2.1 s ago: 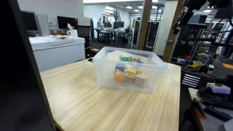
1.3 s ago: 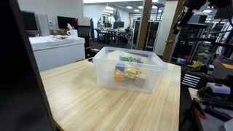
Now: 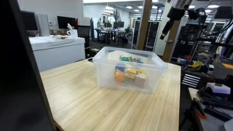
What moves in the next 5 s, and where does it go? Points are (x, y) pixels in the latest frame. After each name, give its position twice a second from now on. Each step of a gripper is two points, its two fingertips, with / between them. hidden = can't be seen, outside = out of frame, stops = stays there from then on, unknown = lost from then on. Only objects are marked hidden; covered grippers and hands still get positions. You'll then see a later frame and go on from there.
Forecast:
gripper: (165, 35)/(161, 39) (159, 40)/(155, 45) (155, 48)/(150, 52) (149, 52)/(144, 56) (145, 56)/(141, 59) (144, 58)/(139, 62) (142, 61)/(140, 62) (142, 61)/(141, 62) (144, 55)/(143, 56) (144, 45)/(143, 47) (151, 50)/(148, 53)

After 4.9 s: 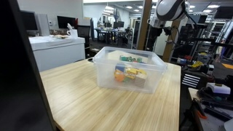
dark blue toy block: (142, 63) (142, 63) (142, 63) (142, 63) (142, 63) (142, 62) (142, 48) (135, 38) (139, 43) hidden hidden
gripper: (150, 49)/(147, 52) (152, 56)/(148, 59) (151, 61)/(147, 64) (147, 61)/(143, 65) (144, 63)/(142, 65) (145, 62)/(143, 63) (143, 47)/(141, 48) (133, 36)/(132, 38) (138, 43)/(139, 46) (139, 39)/(140, 41) (145, 36)/(143, 37)

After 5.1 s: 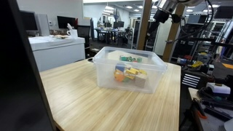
red and white toy block: (135, 62) (135, 62) (135, 62) (135, 62) (135, 62) (135, 62) (135, 62) (135, 62) (137, 63) (142, 52) (142, 40)
gripper: (149, 38)/(146, 39) (153, 48)/(149, 49) (149, 54)/(144, 56) (146, 55)/(141, 57) (142, 58)/(137, 60) (142, 61)/(136, 63) (139, 62)/(134, 64) (137, 63)/(134, 65) (141, 63)/(137, 65) (145, 54)/(143, 57) (142, 35)/(141, 37)

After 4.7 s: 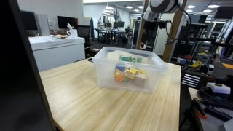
red and white toy block: (143, 46) (141, 37) (144, 58) (145, 74) stops
green and blue block stack: (139, 60) (139, 60) (139, 60) (139, 60) (139, 60) (139, 60) (139, 60) (139, 60) (139, 60) (139, 60) (137, 56)
gripper: (144, 46)/(142, 48) (142, 35)/(142, 38) (146, 43)/(149, 47) (146, 30)/(146, 33) (158, 28)/(153, 30) (158, 43)/(152, 44) (151, 49)/(144, 50) (144, 54)/(138, 55) (143, 56)/(137, 57) (142, 60)/(138, 62) (139, 60)/(137, 61)

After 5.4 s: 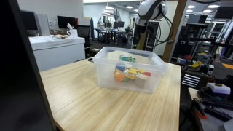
green and blue block stack: (134, 46) (132, 38) (141, 59) (149, 82) (149, 86) stops
green toy truck: (129, 59) (129, 59) (129, 59) (129, 59) (129, 59) (129, 59) (129, 59) (129, 59) (129, 59) (130, 57) (131, 54)
gripper: (136, 47)/(135, 49) (129, 35)/(129, 37) (136, 42)/(140, 46) (136, 29)/(137, 33) (144, 28)/(140, 30) (143, 43)/(138, 45) (140, 50)/(134, 52) (137, 56)/(132, 58) (137, 60)/(133, 62) stops

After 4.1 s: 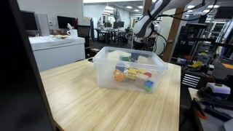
red and white toy block: (147, 75) (147, 75) (147, 75) (147, 75) (147, 75) (147, 76) (148, 78) (149, 80) stops
green toy truck: (129, 59) (130, 56) (132, 53) (133, 49) (136, 45) (142, 60) (144, 70) (144, 73) stops
gripper: (136, 60)/(133, 62) (136, 60)/(133, 62) (137, 59)/(134, 61) (139, 51)/(137, 53) (142, 40)/(141, 42) (154, 45)/(158, 46) (155, 42)/(162, 45) (148, 25)/(147, 29) (145, 32)/(141, 36) (145, 33)/(140, 36) (142, 39)/(137, 41)

